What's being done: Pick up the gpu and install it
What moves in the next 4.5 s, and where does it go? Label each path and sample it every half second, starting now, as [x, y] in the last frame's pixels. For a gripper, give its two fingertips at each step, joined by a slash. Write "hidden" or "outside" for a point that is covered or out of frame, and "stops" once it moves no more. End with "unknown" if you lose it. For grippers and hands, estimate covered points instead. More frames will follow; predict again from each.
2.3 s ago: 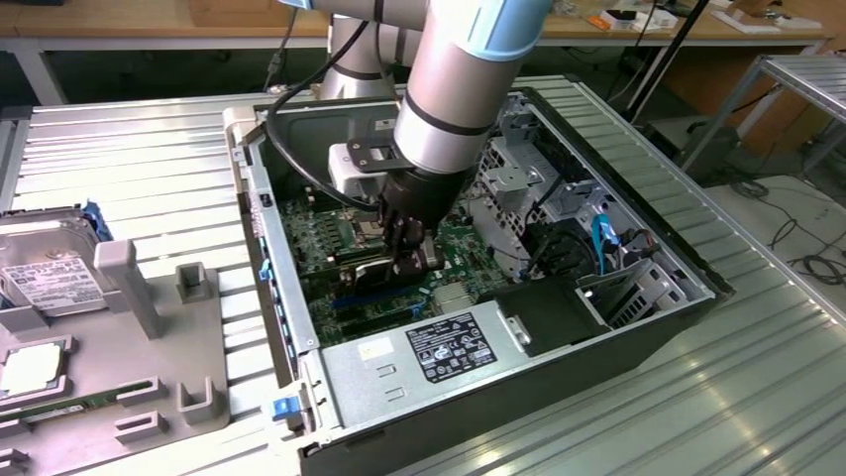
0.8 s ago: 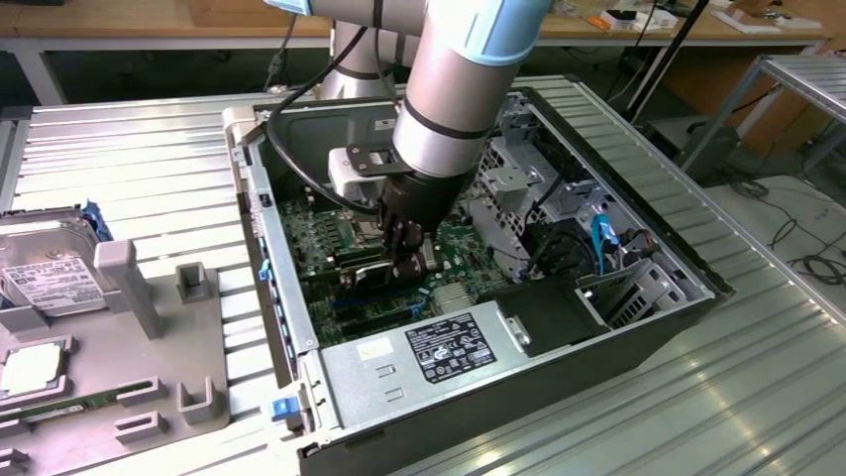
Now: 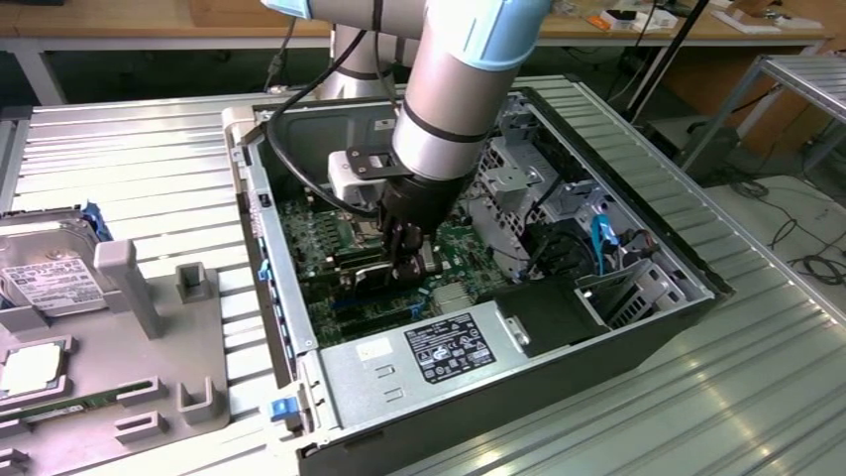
gripper: [436, 283]/[440, 295] [436, 283]/[440, 295] [438, 270]/[444, 287] [441, 262]/[447, 277] [444, 269]/[444, 270] [444, 269]/[444, 270] [444, 269]/[444, 270] [444, 269]/[444, 270] [443, 269]/[443, 270] [430, 271]/[430, 271]

